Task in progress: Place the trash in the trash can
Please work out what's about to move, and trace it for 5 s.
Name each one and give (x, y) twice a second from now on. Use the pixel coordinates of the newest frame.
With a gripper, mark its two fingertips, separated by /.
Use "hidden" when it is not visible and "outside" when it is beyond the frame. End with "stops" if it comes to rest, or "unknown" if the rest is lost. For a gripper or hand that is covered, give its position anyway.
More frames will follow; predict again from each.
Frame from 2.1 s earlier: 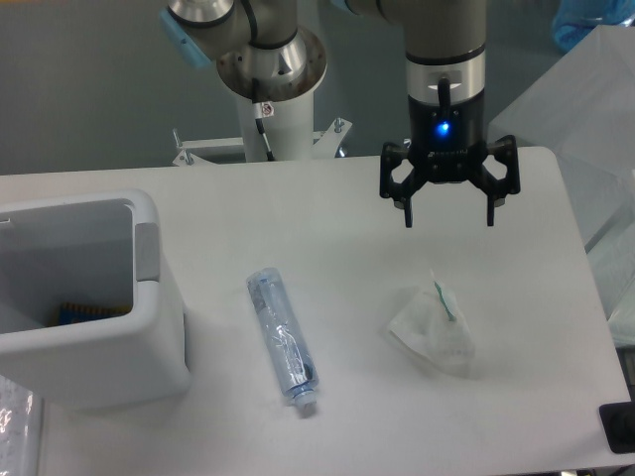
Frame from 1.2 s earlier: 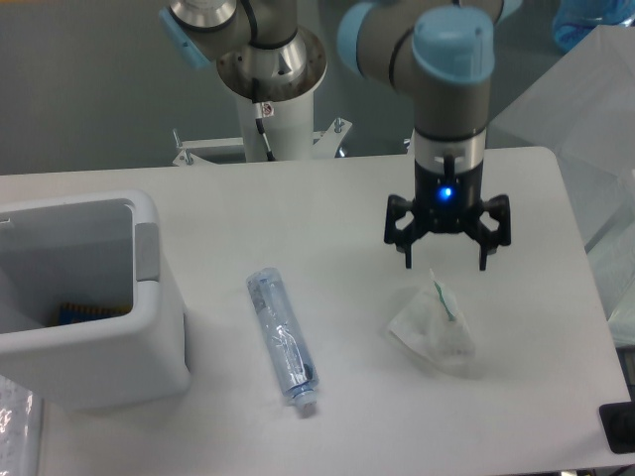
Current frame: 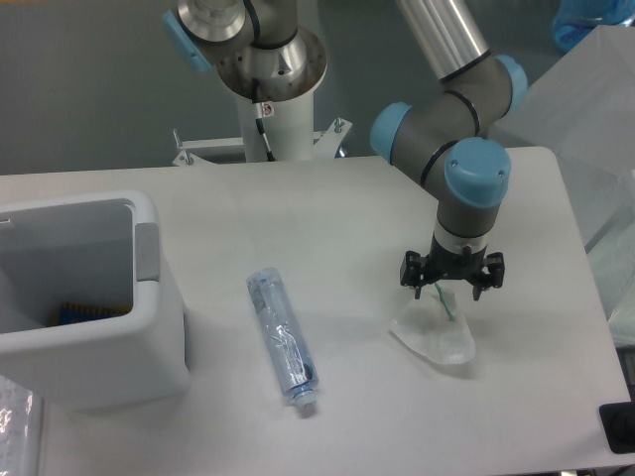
crumpled white plastic wrapper: (434, 326) (434, 326) (418, 321) (426, 329) (409, 341) (273, 313) (104, 275) (41, 262) (55, 272) (80, 285) (99, 296)
gripper: (475, 296)/(420, 295) (461, 300)/(423, 299) (448, 302)/(440, 301) (459, 307)/(455, 306) (452, 317)/(446, 318) (313, 279)/(306, 279) (135, 252)/(128, 250) (47, 249)/(42, 246) (74, 263)/(36, 240) (94, 256)/(25, 222) (313, 273)/(234, 269)

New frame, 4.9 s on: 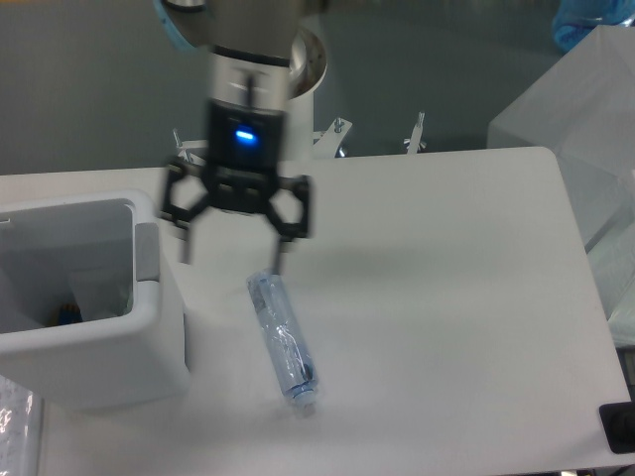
clear plastic bottle: (283, 337) (283, 337) (283, 337) (283, 337) (283, 337) (283, 337) (283, 337) (283, 337) (288, 342) (297, 357) (267, 331)
gripper: (277, 267)/(195, 258) (359, 320)/(294, 327) (374, 371)/(318, 385) (361, 392)/(309, 409) (345, 404)/(293, 421) (333, 405)/(285, 419) (324, 405)/(287, 417) (316, 407)/(298, 413) (318, 408)/(301, 413) (358, 445)/(334, 451) (306, 398)/(274, 400)

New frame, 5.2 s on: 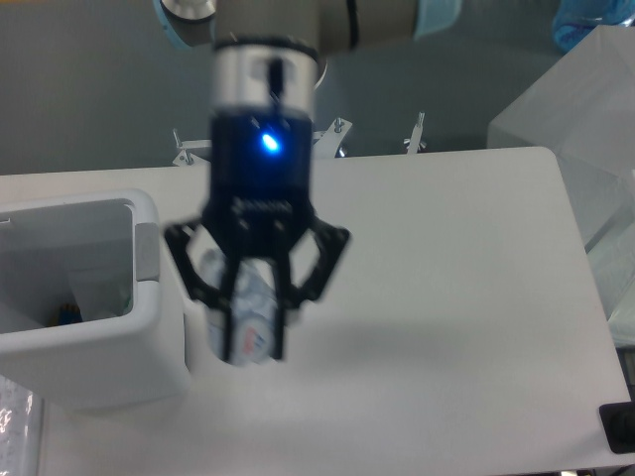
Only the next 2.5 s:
clear plastic bottle: (239, 305) (151, 280) (70, 280) (40, 284) (78, 290) (108, 302)
gripper: (278, 356)/(242, 357) (94, 322)/(53, 318) outside (19, 346)/outside (32, 344)/outside (118, 333)/(11, 317)

